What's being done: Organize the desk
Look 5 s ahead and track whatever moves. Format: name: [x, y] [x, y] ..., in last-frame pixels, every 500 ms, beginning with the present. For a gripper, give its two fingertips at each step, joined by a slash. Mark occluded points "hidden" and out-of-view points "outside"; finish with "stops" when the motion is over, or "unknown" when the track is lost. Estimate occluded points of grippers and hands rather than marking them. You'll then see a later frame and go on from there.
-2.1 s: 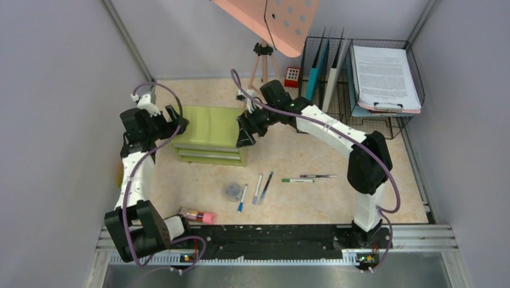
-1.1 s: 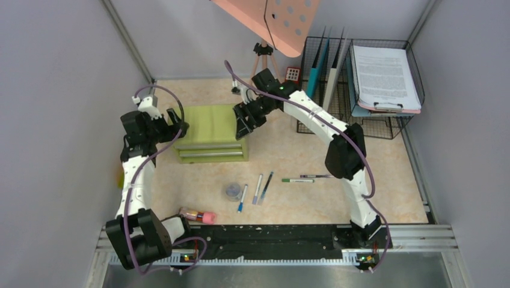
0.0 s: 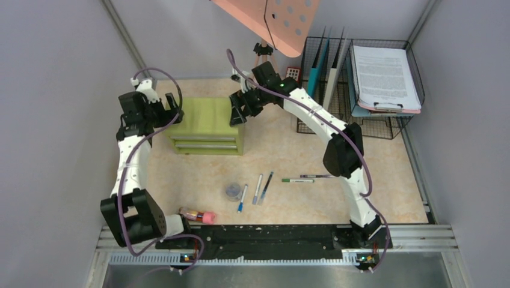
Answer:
robot's left gripper: [162, 116]/[183, 112] [170, 111]/[193, 126] [208, 145]/[211, 161] [209, 153]/[211, 160] [208, 146]/[210, 152] [218, 154]/[218, 160] [225, 134]/[226, 140] [224, 143]/[224, 149] [215, 134]/[217, 141] [201, 129]/[209, 139] [176, 133]/[191, 139]
robot's right gripper: [230, 125]/[241, 116] [243, 116]/[255, 106] [254, 125]/[265, 116] [251, 122]/[260, 113] [239, 123]/[248, 112] [236, 118]/[245, 107] [234, 115]/[243, 103] [234, 114]/[242, 102] [234, 114]/[243, 103] [239, 114]/[248, 103] [242, 124]/[252, 114]

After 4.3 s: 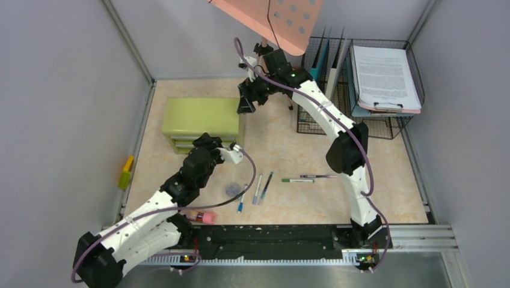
green drawer cabinet: [204, 126] [204, 126] [204, 126] [204, 126] [204, 126] [204, 126] [204, 126] [202, 121] [201, 114] [202, 109] [202, 109]
green drawer with silver handle: [204, 130] [204, 130] [204, 130] [204, 130] [204, 130] [204, 130] [204, 130] [202, 126] [201, 119] [202, 113] [202, 113]
robot's left gripper: [207, 134]/[212, 142] [186, 129]/[200, 137] [159, 123]/[176, 125] [144, 126]/[163, 121] [154, 122]/[170, 113] [165, 124]/[180, 114] [164, 128]/[179, 119] [161, 127]/[175, 117] [165, 112]/[177, 103] [169, 101]/[181, 92] [162, 101]/[180, 93]
robot's right gripper: [237, 112]/[247, 102] [241, 121]/[251, 112] [242, 132]/[252, 120] [236, 135]/[246, 122] [229, 132]/[240, 121] [229, 133]/[240, 122] [228, 132]/[239, 123] [224, 126]/[234, 117] [225, 110]/[236, 101] [226, 107]/[238, 99] [234, 102]/[246, 93]

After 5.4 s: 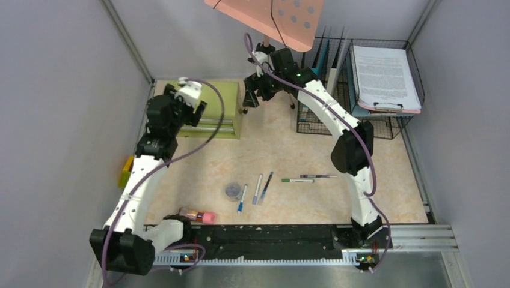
small round clear container: [233, 191] [233, 191] [233, 191] [233, 191] [233, 190] [233, 188] [232, 185] [231, 183] stops
robot's left gripper: [177, 96]/[197, 106] [211, 125]/[215, 141] [218, 135]/[218, 144] [220, 131]/[219, 137] [217, 122]/[217, 127] [216, 121]/[217, 126] [216, 122]/[217, 126] [215, 119]/[216, 123] stops
robot's right gripper: [243, 105]/[255, 96] [247, 118]/[258, 109] [250, 123]/[260, 114] [251, 126]/[261, 117] [251, 126]/[260, 118] [251, 126]/[260, 118] [252, 126]/[260, 119] [252, 128]/[260, 121] [250, 120]/[258, 113] [240, 109]/[249, 99] [231, 100]/[241, 92]

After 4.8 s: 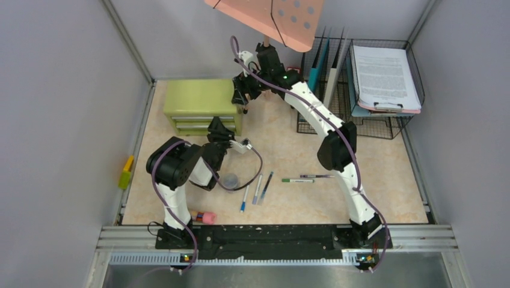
green drawer with silver handle: [203, 111] [202, 110] [202, 109] [202, 110] [201, 112] [201, 117] [200, 121] stops
robot's left gripper: [216, 116]/[218, 120] [216, 116]/[217, 120] [215, 114]/[216, 116] [215, 115]/[216, 116] [215, 119]/[215, 120] [214, 124]/[215, 125] [213, 132]/[213, 133] [213, 133]/[213, 134] [209, 133]/[212, 141] [203, 135]/[209, 147] [199, 141]/[210, 157]
robot's right gripper: [232, 102]/[241, 93] [230, 99]/[237, 94] [230, 98]/[235, 94] [231, 97]/[235, 94] [233, 96]/[235, 95] [233, 96]/[235, 95] [233, 96]/[235, 95] [233, 98]/[237, 96] [239, 104]/[245, 100] [247, 109]/[256, 103] [256, 120]/[267, 109]

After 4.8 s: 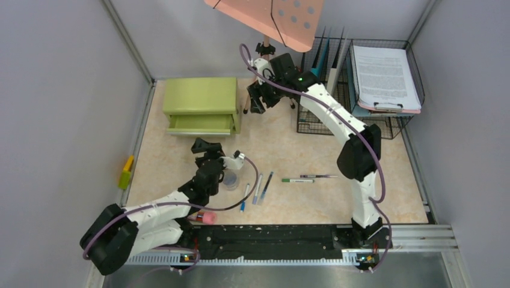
robot's left gripper: [199, 139]/[207, 152] [205, 156]/[217, 176] [225, 169]/[235, 190] [223, 168]/[234, 187] [228, 178]/[234, 190] [227, 157]/[232, 171] [209, 120]/[221, 130] stops
robot's right gripper: [251, 111]/[262, 102] [266, 133]/[276, 120] [279, 136]/[291, 121] [281, 140]/[293, 125] stops

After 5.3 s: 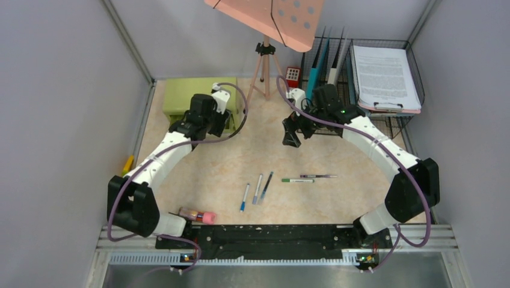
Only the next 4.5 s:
robot's left gripper: [208, 120]/[222, 127] [210, 123]/[223, 129] [204, 122]/[223, 129] [202, 120]/[222, 127] [191, 127]/[209, 143] [206, 184]/[208, 206] [205, 201]/[203, 223] [203, 204]/[201, 223] [200, 200]/[198, 211] [208, 158]/[208, 170]
robot's right gripper: [284, 142]/[296, 128] [284, 143]/[296, 129] [284, 143]/[296, 129] [283, 144]/[295, 129] [283, 144]/[294, 130] [284, 155]/[294, 140] [287, 157]/[297, 141] stops

